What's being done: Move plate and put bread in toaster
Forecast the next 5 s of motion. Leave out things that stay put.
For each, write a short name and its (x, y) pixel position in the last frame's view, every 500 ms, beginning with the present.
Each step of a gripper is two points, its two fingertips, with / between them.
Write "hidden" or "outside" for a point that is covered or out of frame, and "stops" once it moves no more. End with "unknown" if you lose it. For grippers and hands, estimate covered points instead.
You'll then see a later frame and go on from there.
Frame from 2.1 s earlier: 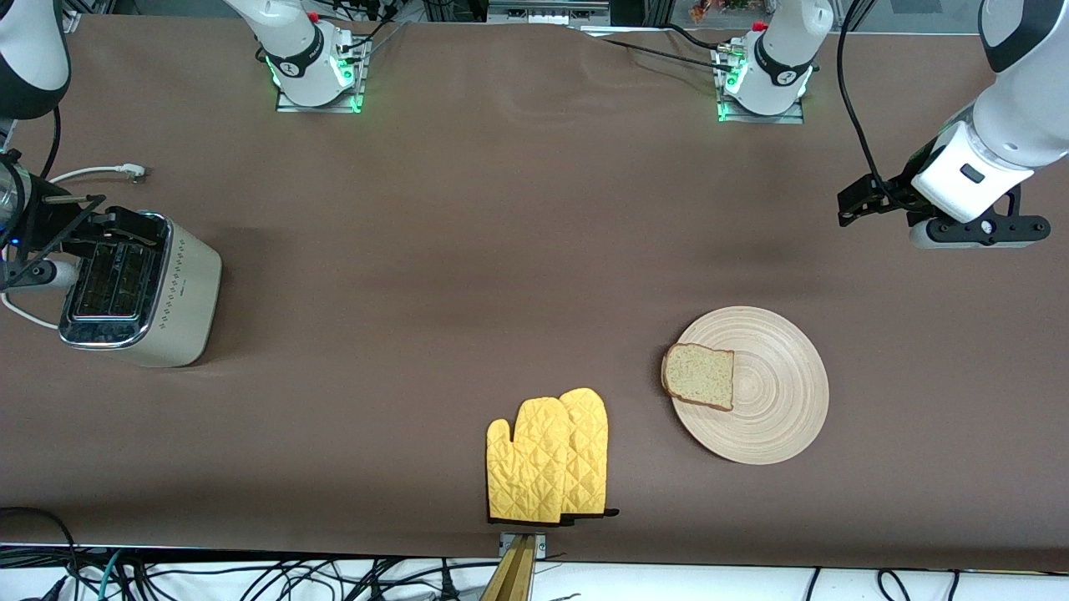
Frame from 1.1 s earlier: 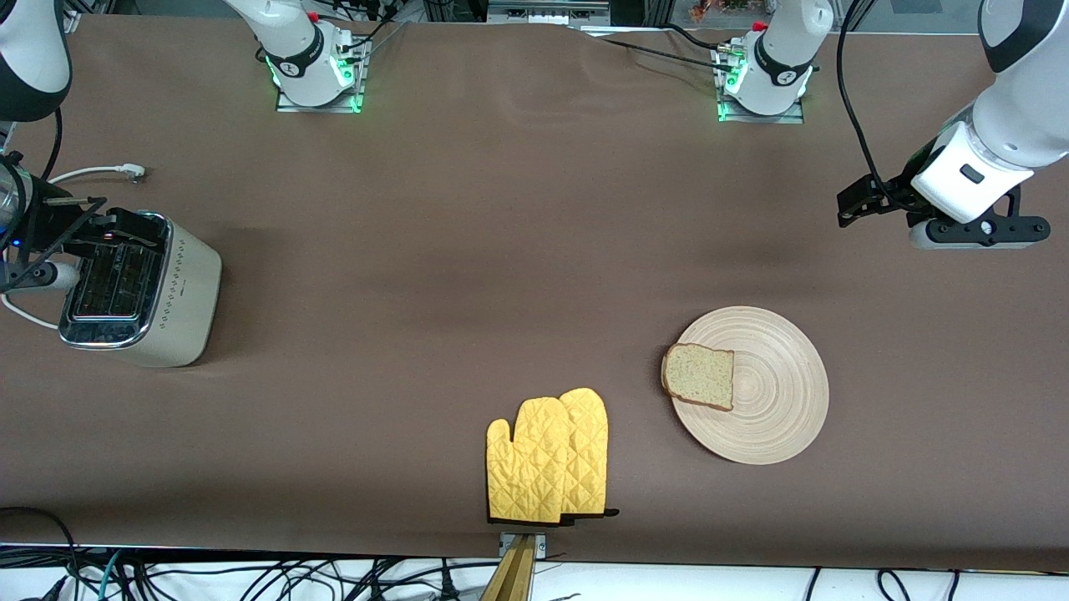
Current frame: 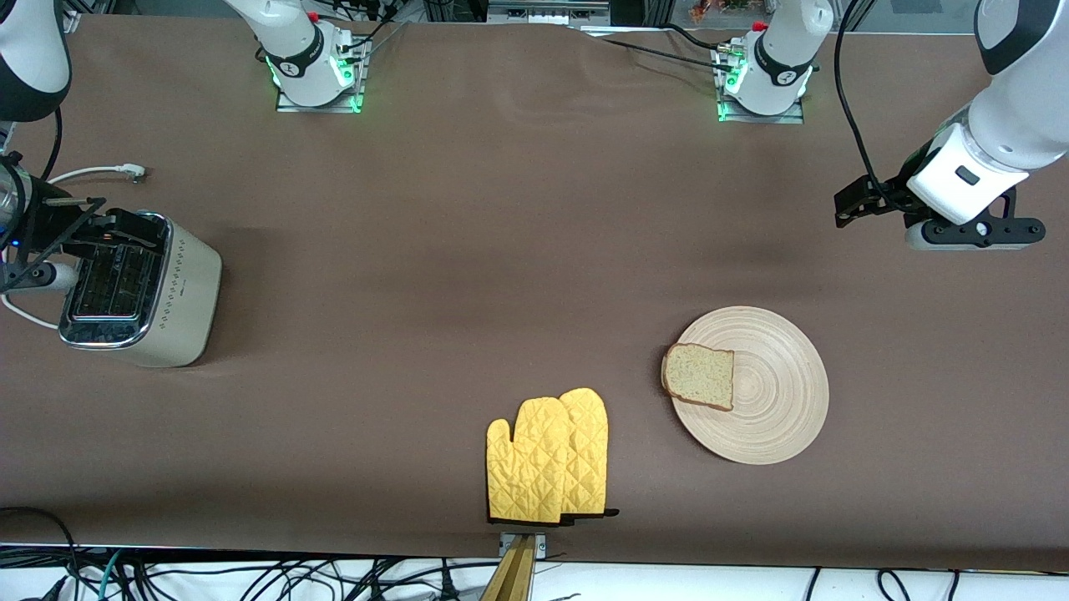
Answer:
robot's left gripper: (840, 220)/(903, 220) (838, 227)/(901, 227) (834, 233)/(896, 233) (837, 224)/(899, 224) (835, 225)/(896, 224) (832, 225)/(893, 224) (839, 245)/(891, 239) (843, 322)/(878, 310) (842, 348)/(863, 341) (871, 372)/(871, 371) (843, 371)/(839, 375)
robot's right gripper: (97, 254)/(160, 249) (96, 254)/(159, 252) (96, 254)/(159, 252) (96, 254)/(159, 252) (96, 254)/(159, 252) (96, 254)/(159, 252) (96, 254)/(159, 252) (90, 258)/(154, 256) (99, 267)/(161, 266) (110, 275)/(171, 273) (115, 276)/(175, 274)

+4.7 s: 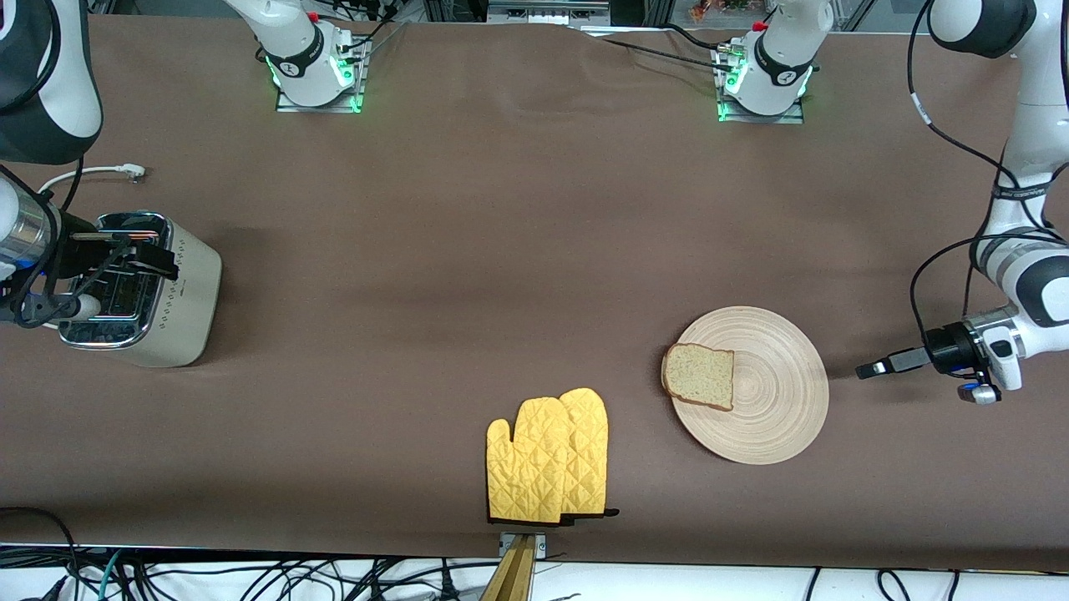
round wooden plate: (748, 384) (748, 384) (748, 384) (748, 383) (748, 382) (731, 384) (677, 383) (605, 349) (561, 310) (552, 303) (542, 292)
slice of bread: (698, 376) (698, 376) (698, 376) (698, 371) (698, 355) (681, 356) (626, 356) (555, 333) (517, 302) (510, 293) (502, 282)
robot's left gripper: (858, 373)/(857, 373) (836, 368)/(832, 373) (806, 365)/(804, 369) (799, 364)/(799, 366) (799, 365)/(799, 366) (790, 370)/(790, 370) (734, 363)/(735, 364) (660, 324)/(660, 324) (614, 287)/(615, 288) (605, 279)/(606, 280) (593, 270)/(595, 271)
robot's right gripper: (113, 276)/(174, 274) (115, 277)/(176, 274) (118, 278)/(178, 276) (119, 278)/(179, 276) (129, 280)/(189, 277) (130, 281)/(190, 278) (130, 281)/(190, 278) (133, 282)/(192, 279) (145, 286)/(202, 283) (203, 307)/(251, 303) (263, 318)/(305, 321)

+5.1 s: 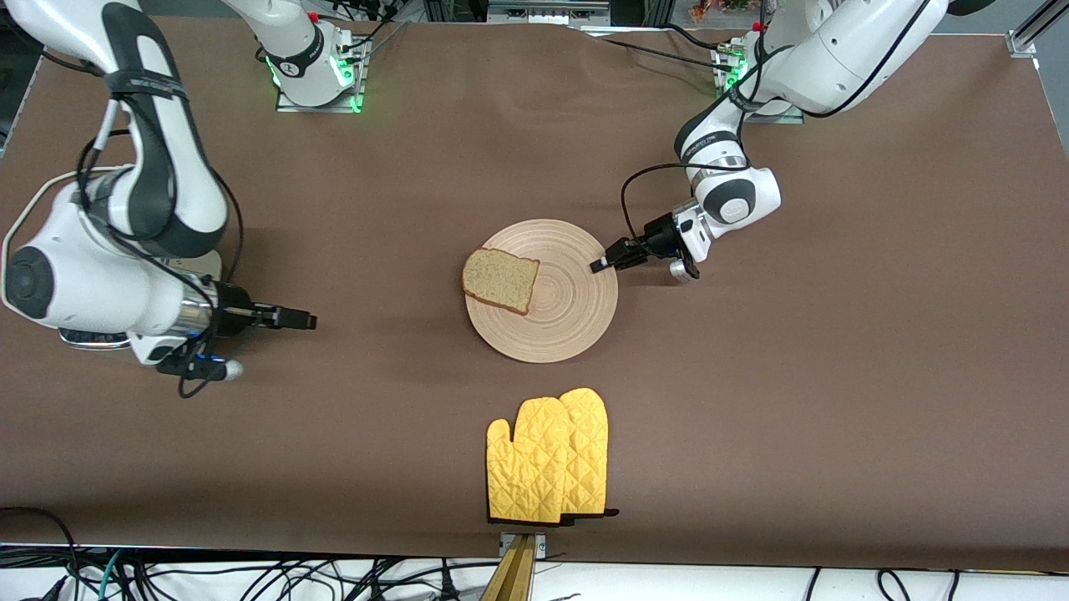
robot's left gripper: (593, 270)/(596, 271) (599, 271)/(614, 277) (636, 295)/(652, 304) (669, 326)/(683, 330) (709, 319)/(728, 324) (735, 315)/(769, 318) (767, 303)/(813, 308) (841, 290)/(901, 292) (878, 278)/(940, 273) (907, 254)/(973, 248) (894, 209)/(960, 209)
robot's right gripper: (271, 318)/(313, 322) (352, 305)/(394, 318) (411, 291)/(451, 306) (445, 278)/(484, 293) (450, 271)/(489, 285) (453, 266)/(492, 280) (464, 262)/(496, 274) (471, 265)/(487, 271) (474, 267)/(482, 269) (476, 269)/(483, 272) (468, 273)/(475, 275)

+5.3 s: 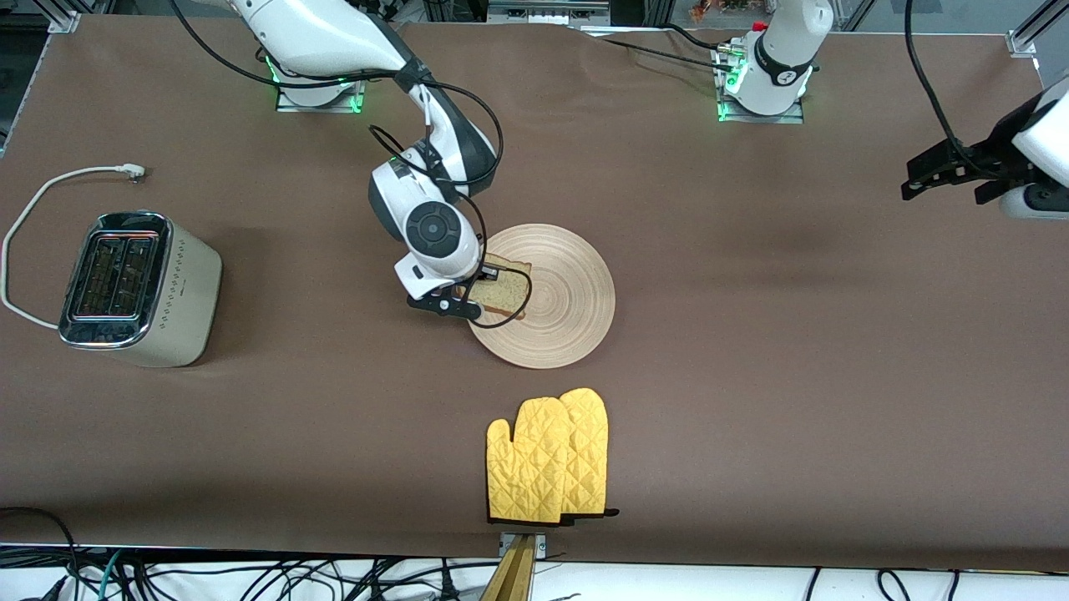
slice of bread: (494, 285) (490, 285) (426, 294) (347, 304) (231, 288) (129, 271) (66, 274) (91, 289) (98, 287) (105, 284) (111, 278)
robot's right gripper: (465, 273)/(472, 275) (461, 275)/(468, 276) (439, 276)/(446, 277) (365, 284)/(373, 286) (192, 269)/(203, 271) (53, 238)/(66, 240) (19, 261)/(32, 262) (44, 276)/(57, 276) (52, 265)/(64, 265) (60, 252)/(72, 252) (70, 241)/(80, 241)

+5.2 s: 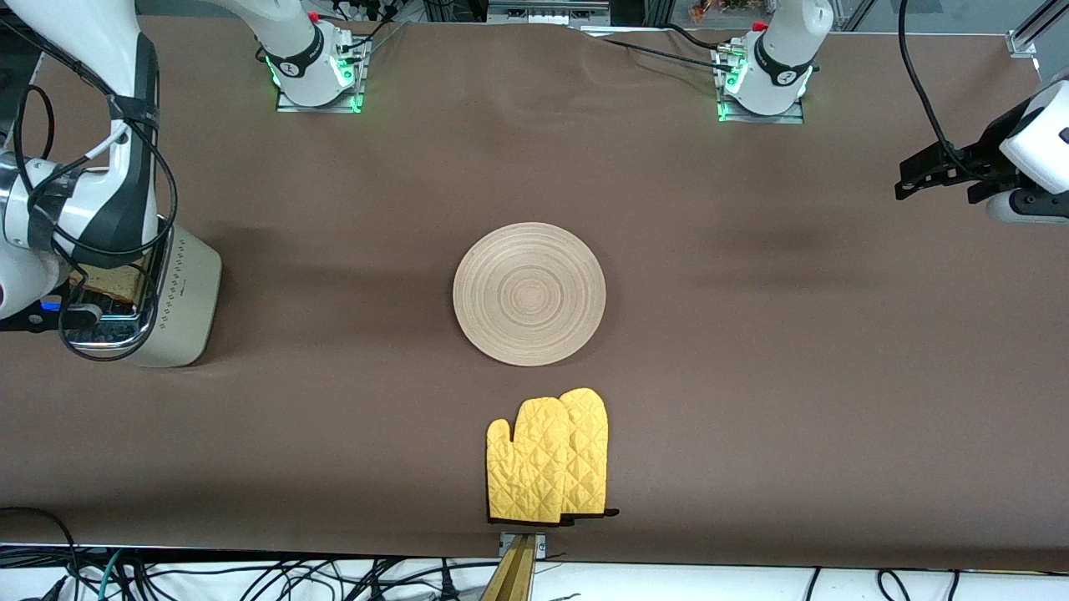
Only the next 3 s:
robot's right gripper: (71, 241)/(81, 242) (83, 258)/(95, 259) (64, 270)/(121, 271) (74, 300)/(141, 301) (129, 311)/(190, 306) (136, 307)/(200, 292) (96, 273)/(162, 259)

